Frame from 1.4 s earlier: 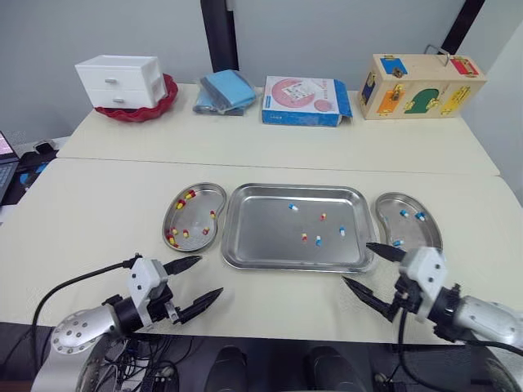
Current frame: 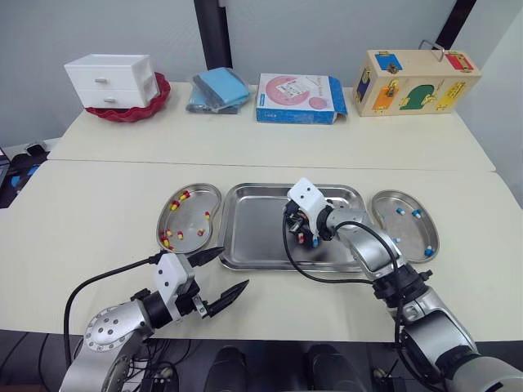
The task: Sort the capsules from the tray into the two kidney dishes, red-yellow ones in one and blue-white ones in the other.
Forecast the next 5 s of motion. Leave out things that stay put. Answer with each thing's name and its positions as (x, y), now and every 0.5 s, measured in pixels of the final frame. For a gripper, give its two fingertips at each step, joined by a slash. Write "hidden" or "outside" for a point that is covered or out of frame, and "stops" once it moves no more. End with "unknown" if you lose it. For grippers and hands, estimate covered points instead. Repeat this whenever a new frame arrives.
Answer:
blue-white capsule: hidden (325, 215) (403, 232) (406, 235) (409, 238) (413, 242) (415, 243) stops
left gripper: (226, 248)/(249, 279) (239, 248)/(257, 290) (248, 248)/(261, 296) (209, 257)/(229, 295) (170, 265)/(196, 293) (132, 274)/(163, 292) (163, 252)/(189, 279) (257, 213)/(275, 247) (280, 218)/(293, 248) (302, 224)/(310, 249) (276, 219)/(283, 237)
right gripper: (287, 212)/(293, 208) (324, 217)/(328, 213) (400, 234)/(405, 230) (402, 256)/(411, 242) (403, 278)/(417, 254) (404, 300)/(422, 266) (380, 296)/(396, 257) (373, 301)/(389, 264) (371, 306)/(389, 269) (369, 310)/(390, 274) (352, 308)/(371, 269)

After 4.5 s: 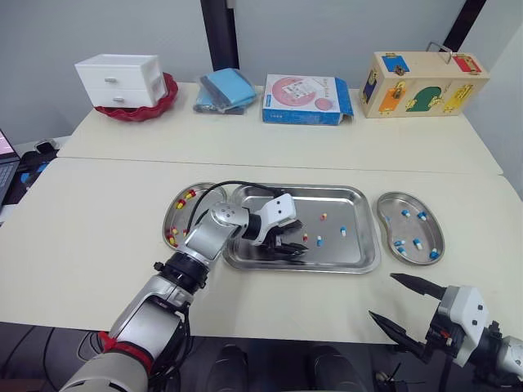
red-yellow capsule: (306, 238) hidden hidden hidden hidden hidden (177, 229) stops
left gripper: (302, 224)/(310, 249) (276, 219)/(283, 237) (250, 215)/(255, 226) (220, 210)/(224, 215) (170, 203)/(176, 207) (152, 193)/(176, 203) (146, 192)/(181, 205) (132, 237)/(163, 253) (124, 265)/(154, 283) (148, 280)/(172, 305) (205, 268)/(219, 307)
right gripper: (369, 310)/(390, 274) (352, 308)/(371, 269) (335, 305)/(351, 263) (320, 302)/(333, 258) (309, 297)/(321, 253) (306, 293)/(320, 250) (307, 294)/(320, 252) (338, 290)/(355, 252) (403, 293)/(422, 258) (437, 311)/(457, 275) (408, 332)/(427, 291)

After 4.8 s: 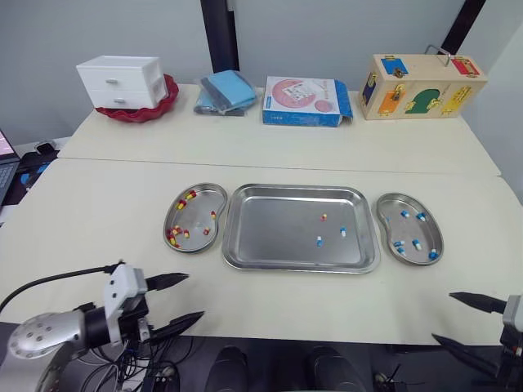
blue-white capsule: (320, 241) (317, 241) (319, 241) (319, 240) (333, 233) (347, 226) (392, 229) hidden hidden (410, 249) (411, 250)
left gripper: (190, 275)/(205, 311) (229, 257)/(241, 301) (231, 253)/(243, 296) (235, 248)/(249, 290) (239, 248)/(252, 291) (244, 247)/(254, 293) (249, 245)/(258, 293) (248, 243)/(260, 289) (225, 246)/(245, 285) (165, 267)/(194, 291) (120, 285)/(155, 300)
right gripper: (431, 334)/(449, 294) (373, 328)/(395, 287) (335, 276)/(354, 256) (307, 245)/(325, 234) (325, 237)/(338, 229) (343, 229)/(350, 223) (389, 232)/(395, 227) (403, 235)/(425, 229) (392, 254)/(424, 238) (383, 289)/(406, 259) (385, 296)/(406, 264)

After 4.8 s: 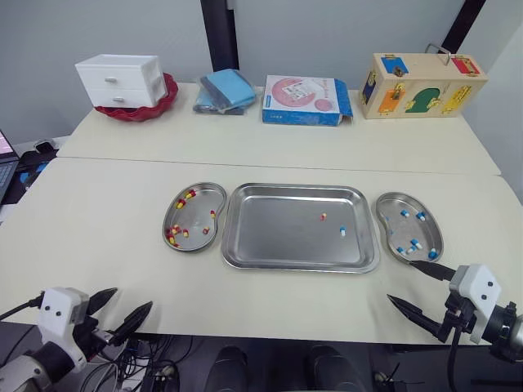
red-yellow capsule: (324, 216) (324, 216) (322, 217) (324, 217) (324, 217) (324, 217) hidden hidden hidden (159, 203) (166, 209)
left gripper: (118, 288)/(153, 301) (124, 279)/(159, 299) (240, 215)/(264, 244) (297, 203)/(318, 221) (311, 205)/(327, 218) (319, 210)/(333, 221) (324, 215)/(328, 219) (275, 209)/(279, 213) (204, 218)/(208, 219) (166, 203)/(191, 210) (168, 204)/(201, 219)
right gripper: (387, 294)/(408, 262) (382, 298)/(404, 266) (361, 294)/(386, 263) (359, 294)/(387, 266) (358, 298)/(388, 271) (356, 300)/(387, 274) (357, 298)/(388, 274) (352, 289)/(380, 259) (320, 289)/(338, 249) (310, 288)/(324, 247) (310, 286)/(326, 247)

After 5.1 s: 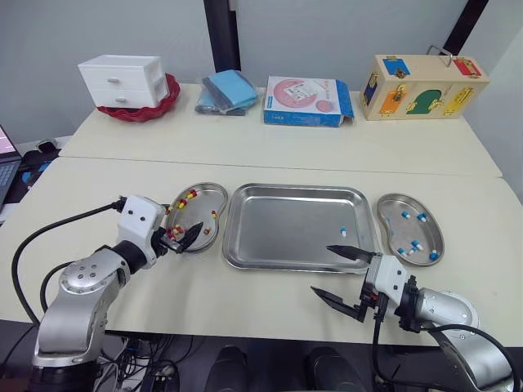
red-yellow capsule: (168, 210) (174, 211) (180, 212) (184, 210) (189, 208) stops
left gripper: (170, 205)/(203, 222) (176, 207)/(208, 225) (180, 207)/(211, 226) (180, 200)/(209, 219) (179, 193)/(208, 212) (154, 245)/(178, 268) (133, 289)/(161, 308) (149, 283)/(175, 307) (197, 271)/(214, 308) (226, 261)/(240, 305) (234, 256)/(248, 301)
right gripper: (311, 286)/(326, 247) (311, 287)/(327, 248) (311, 288)/(327, 248) (311, 289)/(327, 250) (311, 290)/(328, 251) (343, 292)/(364, 256) (398, 301)/(422, 270) (399, 308)/(421, 276) (376, 296)/(398, 268) (336, 268)/(360, 247) (328, 237)/(348, 225)

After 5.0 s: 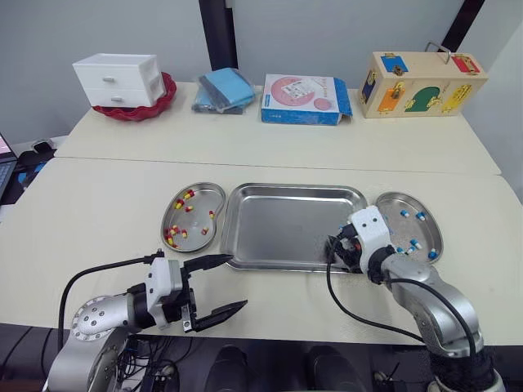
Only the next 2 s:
blue-white capsule: (342, 231) (342, 231) (365, 219) (403, 227) hidden
left gripper: (234, 256)/(248, 301) (237, 254)/(253, 296) (243, 253)/(255, 300) (250, 249)/(261, 299) (237, 236)/(254, 275)
right gripper: (328, 237)/(348, 225) (337, 233)/(343, 229) (363, 222)/(368, 217) (400, 229)/(404, 224) (396, 221)/(427, 216)

